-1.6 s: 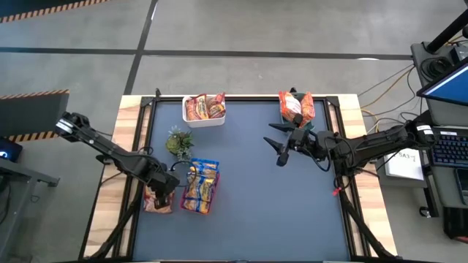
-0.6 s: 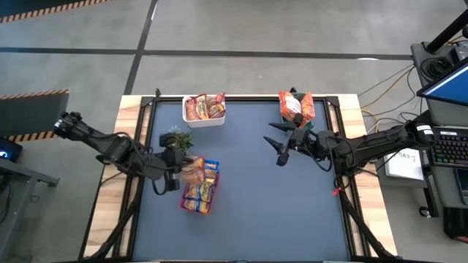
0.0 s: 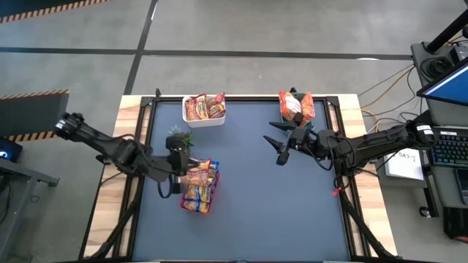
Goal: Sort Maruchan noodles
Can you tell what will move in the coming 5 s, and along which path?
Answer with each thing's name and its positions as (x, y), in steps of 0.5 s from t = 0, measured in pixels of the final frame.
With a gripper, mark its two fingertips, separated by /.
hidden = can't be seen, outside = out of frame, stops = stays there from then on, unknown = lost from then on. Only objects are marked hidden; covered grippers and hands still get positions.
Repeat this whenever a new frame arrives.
orange Maruchan noodle packet: (195, 172) (194, 171) (194, 170) (193, 170) (192, 170) (193, 169) (195, 170) (198, 172) (200, 172) (201, 168) (201, 153)
robot's left gripper: (200, 164)/(200, 164) (183, 164)/(186, 172) (180, 159)/(186, 170) (179, 159)/(184, 169) (177, 161)/(179, 173) (176, 161)/(179, 172) (180, 162)/(185, 172) (187, 164)/(190, 174) (190, 167)/(192, 173) (191, 166)/(191, 166) (191, 151)/(191, 151)
robot's right gripper: (264, 136)/(268, 124) (263, 136)/(268, 125) (263, 139)/(267, 128) (248, 144)/(249, 138) (207, 152)/(207, 152) (202, 158)/(202, 158) (206, 160)/(206, 160) (206, 160)/(206, 160) (206, 160)/(206, 160) (220, 147)/(220, 147) (245, 149)/(245, 149)

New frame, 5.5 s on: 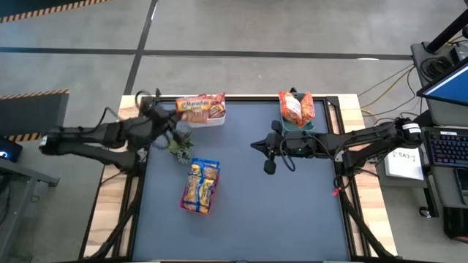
orange Maruchan noodle packet: (193, 110) (202, 106) (205, 106) (199, 108) stops
robot's left gripper: (184, 110)/(184, 110) (193, 100)/(193, 100) (194, 103)/(194, 103) (182, 100)/(186, 103) (196, 102)/(197, 102) (198, 108)/(198, 108) (197, 106)/(197, 106) (200, 106)/(200, 106) (206, 155)/(206, 155) (191, 146)/(191, 146) (185, 146)/(185, 146)
robot's right gripper: (251, 146)/(251, 146) (251, 146)/(251, 146) (251, 146)/(251, 146) (251, 146)/(251, 146) (251, 146)/(251, 146) (252, 146)/(252, 146) (252, 146)/(252, 146) (254, 147)/(254, 147) (267, 150)/(267, 150) (284, 147)/(284, 147) (297, 145)/(297, 145)

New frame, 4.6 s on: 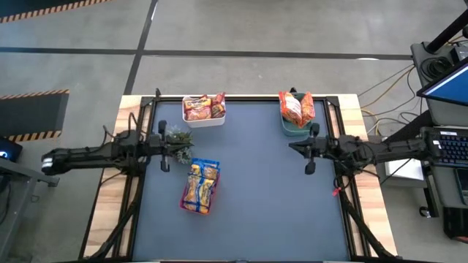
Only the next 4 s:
robot's right gripper: (288, 146)/(288, 145) (297, 146)/(297, 146) (293, 154)/(293, 154) stops

